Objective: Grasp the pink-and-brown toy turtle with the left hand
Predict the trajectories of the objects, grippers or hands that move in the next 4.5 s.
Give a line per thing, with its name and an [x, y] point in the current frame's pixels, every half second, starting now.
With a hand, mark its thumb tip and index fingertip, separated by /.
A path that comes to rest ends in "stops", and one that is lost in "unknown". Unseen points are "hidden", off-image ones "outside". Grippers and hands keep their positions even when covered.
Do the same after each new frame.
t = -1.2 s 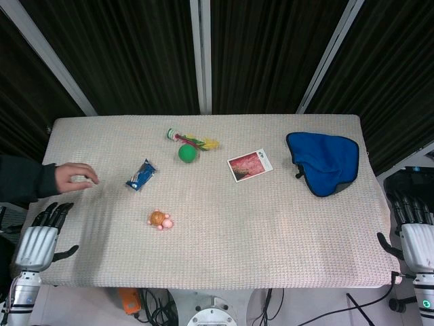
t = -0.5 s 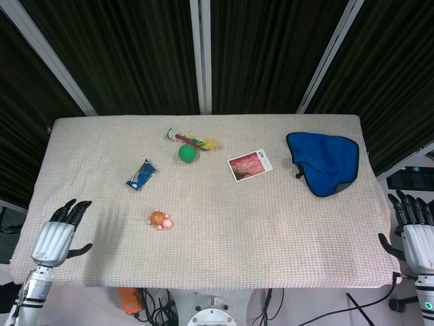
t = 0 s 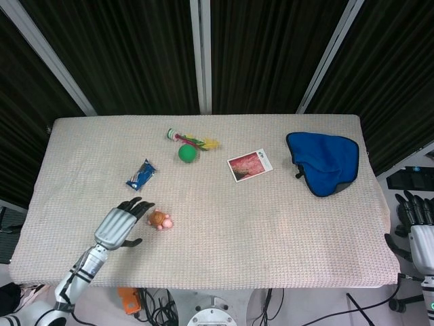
left robot hand: [142, 240]/[155, 204] [155, 233]/[168, 206] [155, 227]/[163, 210] [156, 224]/[161, 212] [155, 224]/[161, 211] [155, 224]/[159, 213] [155, 225]/[156, 216] [153, 224]/[157, 213] stops

